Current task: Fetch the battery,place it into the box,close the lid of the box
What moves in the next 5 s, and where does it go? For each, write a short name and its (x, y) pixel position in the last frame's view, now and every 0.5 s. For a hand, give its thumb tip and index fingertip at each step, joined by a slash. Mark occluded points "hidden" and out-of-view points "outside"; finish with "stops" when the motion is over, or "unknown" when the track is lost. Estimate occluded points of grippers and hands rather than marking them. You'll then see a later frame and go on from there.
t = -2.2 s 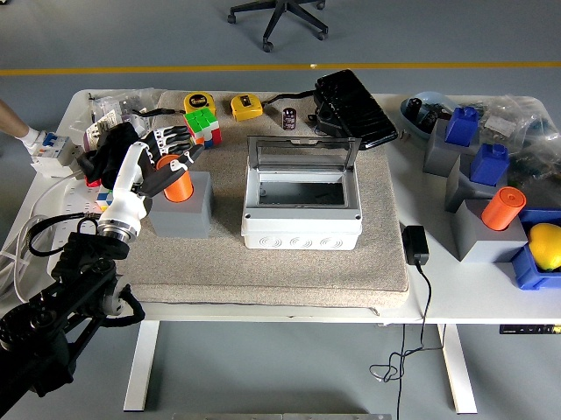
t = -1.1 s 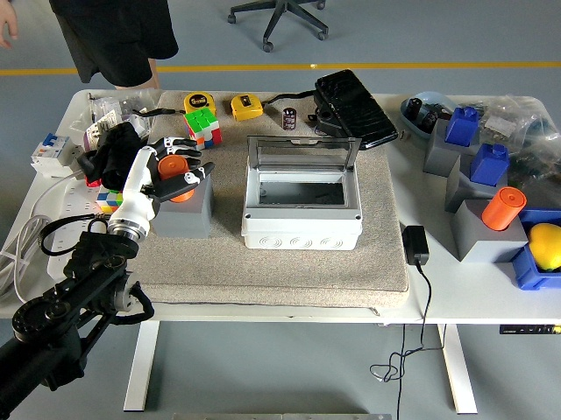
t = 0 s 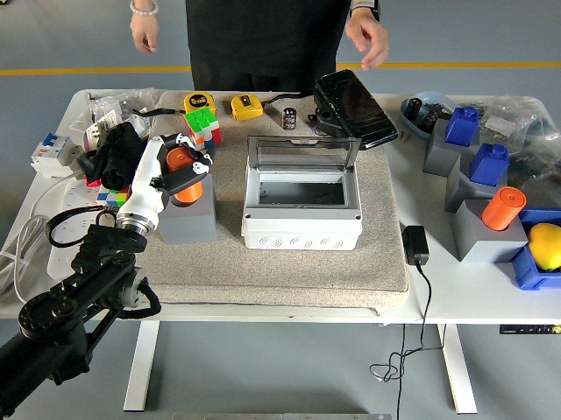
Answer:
orange cylindrical battery: (184, 175) (253, 166) (303, 170) (309, 190) (308, 190) (304, 192) (299, 199) (298, 205) (297, 205) stops
white plastic box: (302, 203) (302, 203) (302, 203) (302, 203) (296, 206) (290, 208) (289, 209) (289, 210) (286, 209) (284, 207) (282, 207)
transparent hinged box lid: (302, 153) (302, 153) (302, 153) (302, 153) (297, 155) (293, 156) (292, 157) (290, 159) (288, 159) stops
white and black robot hand: (209, 157)/(197, 155) (296, 168)/(282, 166) (338, 186)/(328, 165) (346, 215)/(338, 179) (348, 215)/(339, 180) (348, 218)/(336, 183) (346, 219)/(333, 186) (371, 216)/(356, 188) (350, 157)/(327, 138) (323, 157)/(302, 132) (299, 175)/(281, 141)
human hand with bracelet on the left: (155, 49)/(149, 53) (187, 60)/(182, 65) (173, 65)/(168, 70) stops
human hand with wristwatch on the right: (362, 49)/(365, 67) (338, 116)/(349, 136) (331, 144)/(352, 168) (336, 145)/(356, 170) (330, 146)/(351, 174) (327, 148)/(347, 179) (328, 149)/(346, 181) (329, 152)/(347, 184) (327, 157)/(345, 188) (323, 158)/(343, 188) (318, 158)/(340, 187)

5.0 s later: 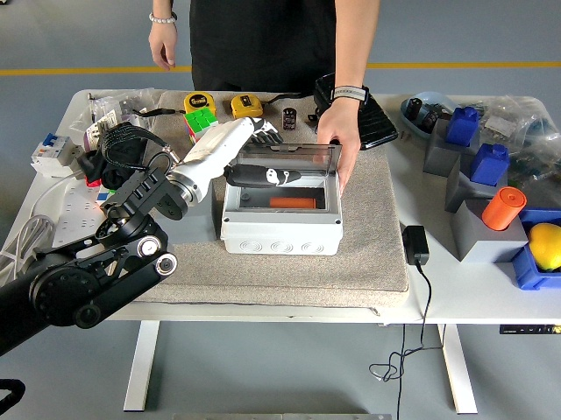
transparent hinged box lid: (284, 159) (283, 192) stops
white and black robot hand: (299, 175)/(281, 141) (302, 213)/(286, 185) (269, 152)/(253, 131) (136, 94)/(148, 109) (128, 96)/(141, 111) (103, 86)/(117, 101) (97, 84)/(111, 100) stops
human hand with bracelet on the left: (173, 64)/(168, 70) (174, 66)/(171, 73) (174, 63)/(169, 69) (149, 33)/(141, 39) (12, 4)/(2, 14) outside outside outside outside outside outside
human hand with wristwatch on the right: (318, 158)/(340, 187) (317, 162)/(340, 185) (319, 165)/(340, 191) (257, 90)/(251, 95) outside outside outside outside outside outside outside

